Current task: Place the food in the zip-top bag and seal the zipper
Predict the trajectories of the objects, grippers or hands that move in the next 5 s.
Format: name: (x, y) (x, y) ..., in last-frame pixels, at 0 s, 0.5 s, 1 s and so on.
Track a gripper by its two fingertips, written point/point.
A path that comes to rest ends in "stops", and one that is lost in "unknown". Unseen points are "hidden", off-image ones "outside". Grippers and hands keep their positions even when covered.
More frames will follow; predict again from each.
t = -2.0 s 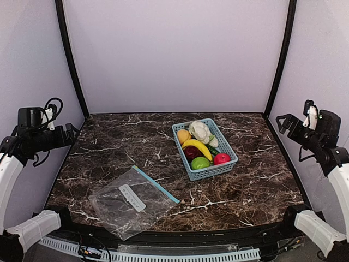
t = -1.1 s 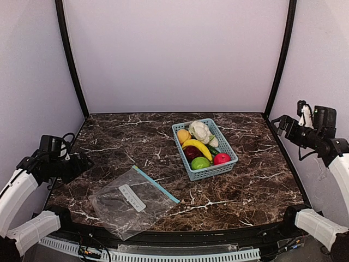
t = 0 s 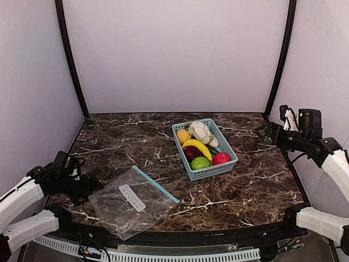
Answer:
clear zip-top bag with blue zipper: (133, 201) (142, 202) (149, 197) (155, 190) (156, 189) (156, 189) (156, 187) (155, 180) (148, 171) (150, 157) (157, 145)
left gripper: (92, 196)/(104, 186) (106, 193)/(108, 190) (116, 181)/(117, 179) (128, 161)/(129, 158) (127, 180)/(128, 176) (129, 193)/(129, 190) (132, 191)/(132, 189) (131, 181)/(131, 179) (127, 159)/(127, 158) (129, 140)/(129, 138) (133, 128)/(133, 126)
right gripper: (256, 132)/(255, 129) (249, 131)/(248, 129) (240, 135)/(240, 133) (227, 153)/(227, 150) (221, 153)/(221, 150) (218, 150)/(218, 148) (218, 149)/(218, 147) (217, 149)/(217, 146) (217, 143)/(217, 140) (214, 145)/(213, 140) (209, 152)/(206, 143)

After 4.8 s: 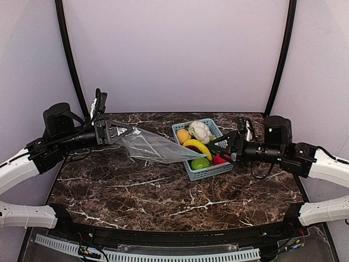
clear zip-top bag with blue zipper: (155, 147) (158, 143) (158, 146) (158, 150) (157, 148) (156, 148) (156, 150) (156, 153) (165, 164) (180, 158) (175, 159)
left gripper: (133, 129)/(133, 128) (134, 125)/(134, 124) (133, 127)/(133, 126) (131, 130)/(131, 129) (130, 129)/(130, 127) (130, 128)/(130, 127) (129, 132)/(129, 130) (127, 140)/(127, 138) (114, 153)/(117, 149) (120, 155)/(121, 151) (128, 147)/(129, 142)
right gripper: (210, 150)/(209, 142) (207, 155)/(201, 143) (204, 154)/(198, 140) (203, 153)/(198, 141) (207, 159)/(201, 146) (206, 162)/(200, 148) (203, 159)/(198, 148) (199, 153)/(198, 150) (202, 143)/(201, 141) (199, 138)/(199, 136) (199, 139)/(199, 137)

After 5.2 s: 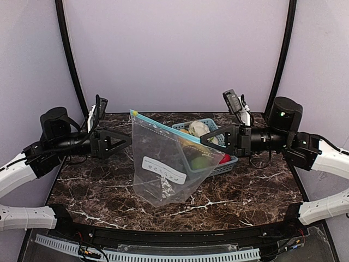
clear zip-top bag with blue zipper: (170, 161) (167, 163) (166, 166) (162, 166) (150, 170) (150, 182) (151, 183) (151, 183) (151, 184) stops
left gripper: (131, 142)/(132, 137) (132, 138)/(132, 135) (132, 134)/(132, 131) (133, 134)/(133, 132) (138, 146)/(138, 144) (144, 159)/(144, 157) (146, 160)/(146, 159) (146, 161)/(146, 159) stops
right gripper: (200, 140)/(200, 138) (200, 142)/(200, 140) (199, 144)/(199, 142) (199, 145)/(199, 143) (193, 150)/(194, 147) (168, 157)/(168, 153) (147, 159)/(147, 155) (138, 161)/(139, 156) (138, 159)/(139, 154) (139, 158)/(141, 154) (143, 155)/(144, 153)

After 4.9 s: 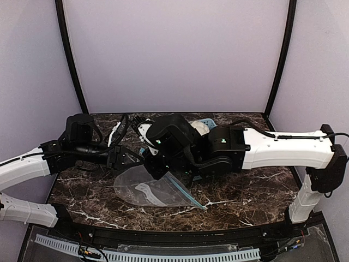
left gripper: (144, 163)/(145, 159) (144, 164)/(145, 159) (143, 163)/(144, 159) (147, 160)/(147, 156) (147, 158)/(147, 155) (147, 156)/(147, 154) (147, 154)/(147, 152) (147, 153)/(147, 151) (146, 152)/(146, 150) (144, 150)/(144, 148) (140, 149)/(140, 147)
right gripper: (142, 155)/(143, 153) (145, 158)/(146, 156) (151, 154)/(152, 152) (148, 158)/(149, 155) (148, 158)/(149, 156) (148, 157)/(149, 154) (148, 156)/(148, 153) (148, 155)/(149, 153) (150, 156)/(150, 154) (151, 159)/(152, 157) (154, 162)/(155, 160)

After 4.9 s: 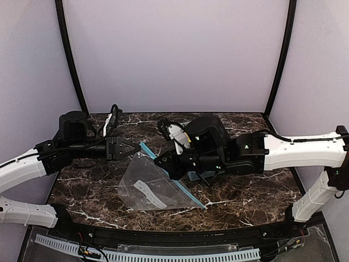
clear zip-top bag with blue zipper: (153, 185) (152, 185) (150, 184) (148, 183) (144, 180) (141, 179) (139, 179) (137, 178) (136, 178) (135, 177) (130, 181)
left gripper: (141, 149)/(141, 147) (137, 147)/(137, 146) (134, 146)/(134, 145) (132, 145)/(132, 144) (130, 142)/(130, 140) (128, 140)/(128, 138) (126, 139)/(126, 138) (124, 139)/(124, 138) (123, 139)/(123, 137) (122, 138)/(122, 136) (126, 144)/(126, 142)
right gripper: (154, 162)/(154, 159) (155, 164)/(156, 162) (158, 166)/(159, 164) (160, 168)/(161, 166) (162, 171)/(163, 169) (165, 176)/(166, 174) (170, 181)/(170, 178) (172, 184)/(173, 182) (174, 186)/(174, 183) (175, 187)/(175, 185) (178, 194)/(176, 188)

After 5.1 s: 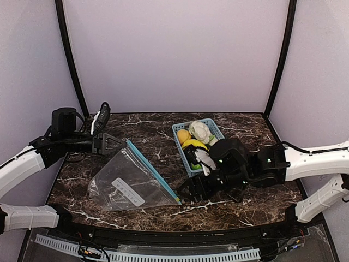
clear zip-top bag with blue zipper: (129, 182) (129, 190) (129, 191) (129, 191) (129, 190) (128, 190) (136, 182) (154, 164) (166, 160) (165, 162) (164, 164)
left gripper: (127, 145)/(127, 144) (131, 156)/(131, 154) (131, 157)/(131, 155) (131, 157)/(131, 155) (131, 157)/(131, 155) (131, 157)/(131, 155) (130, 148)/(131, 144) (133, 134)/(134, 130) (149, 144)/(149, 141) (169, 157)/(169, 154) (171, 157)/(171, 154)
right gripper: (179, 196)/(177, 189) (165, 180)/(164, 175) (151, 180)/(149, 176) (149, 179)/(148, 175) (151, 179)/(149, 175) (151, 179)/(150, 176) (158, 172)/(157, 170) (172, 161)/(171, 159) (177, 159)/(176, 157) (172, 162)/(171, 160) (170, 163)/(169, 161)

